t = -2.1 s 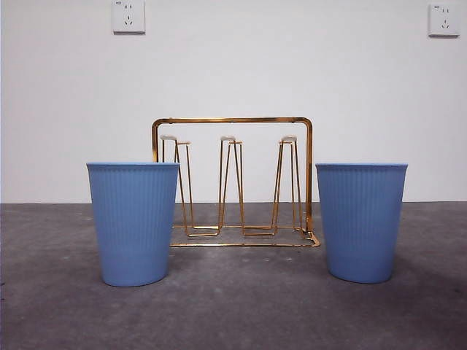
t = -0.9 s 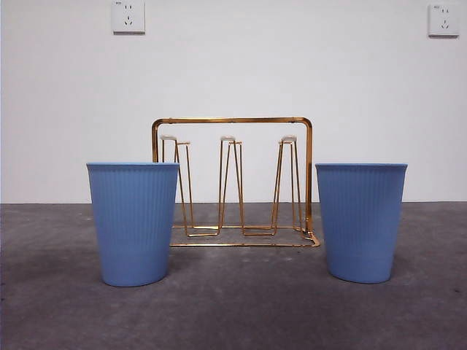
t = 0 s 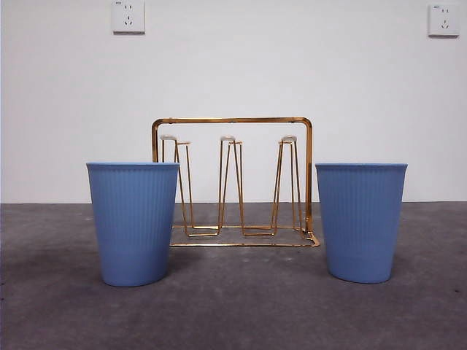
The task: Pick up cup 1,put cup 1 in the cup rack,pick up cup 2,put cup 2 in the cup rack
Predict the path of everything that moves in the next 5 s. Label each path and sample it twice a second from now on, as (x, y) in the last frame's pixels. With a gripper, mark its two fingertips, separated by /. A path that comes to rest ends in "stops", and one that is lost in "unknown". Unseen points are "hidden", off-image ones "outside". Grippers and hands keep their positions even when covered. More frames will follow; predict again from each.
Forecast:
blue ribbed cup: (360, 219) (360, 219) (360, 218) (351, 208) hidden hidden hidden hidden hidden hidden hidden
right gripper: outside (390, 58)/(459, 106) (363, 182)/(411, 195) (380, 177)/(394, 182) outside outside outside outside outside outside outside

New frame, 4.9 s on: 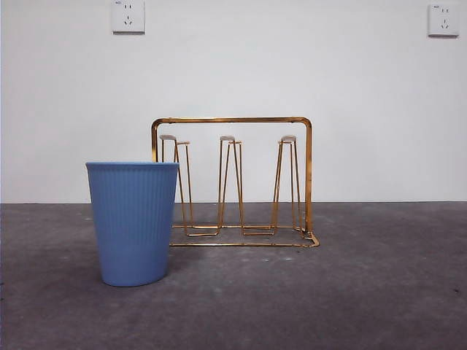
blue ribbed cup: hidden hidden hidden hidden hidden (301, 36) (293, 69) (291, 100) (293, 138) (293, 164) (294, 177)
left gripper: outside outside outside outside outside (281, 40)/(332, 24) (273, 74)/(324, 66) (270, 104)/(320, 100) (271, 140)/(321, 141) (271, 165)/(321, 167) (268, 186)/(322, 190)

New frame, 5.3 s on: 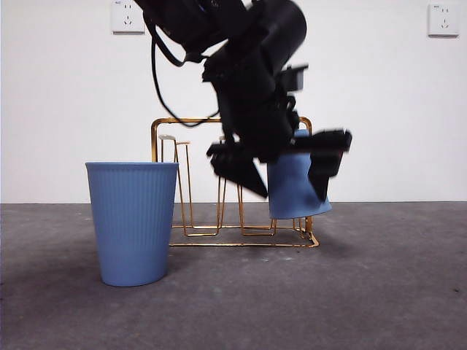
blue ribbed cup: (296, 176) (289, 176) (285, 176) stops
blue ribbed cup: (134, 221) (134, 221) (134, 221) (134, 221) (134, 221) (134, 221) (132, 210) (150, 77) hidden hidden hidden
left gripper: (266, 197)/(323, 202) (262, 222)/(324, 224) (274, 170)/(341, 154) (260, 7)/(328, 0) outside outside outside outside outside outside outside
right gripper: outside outside outside outside (208, 50)/(242, 73) (160, 144)/(206, 164) (154, 181)/(190, 195) outside outside outside outside

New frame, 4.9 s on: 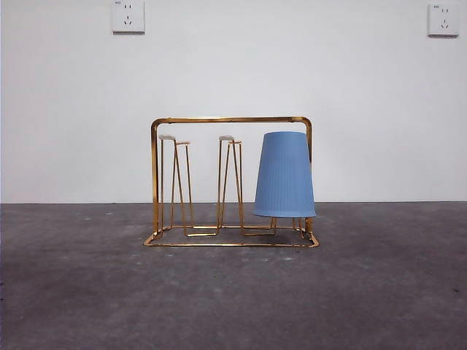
blue ribbed cup: hidden hidden hidden hidden hidden hidden hidden (142, 21) (159, 52) (165, 95) (169, 131)
left gripper: outside outside outside outside outside outside outside outside (146, 56)/(191, 49) (150, 92)/(194, 88) (156, 129)/(197, 128)

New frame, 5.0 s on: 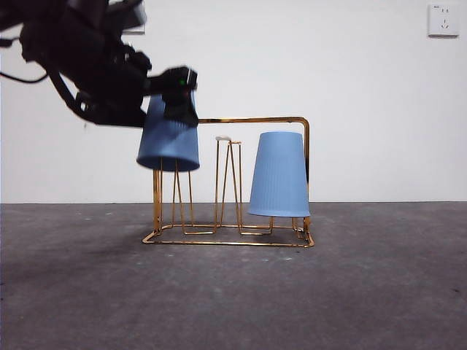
blue ribbed cup: (169, 130) (172, 166) (174, 175) (170, 175) (166, 175) stops
left gripper: (156, 128)/(197, 126) (158, 164)/(199, 164) (160, 174)/(201, 174) (146, 187)/(193, 185) (106, 183)/(166, 171) (77, 154)/(140, 129) outside outside outside outside outside

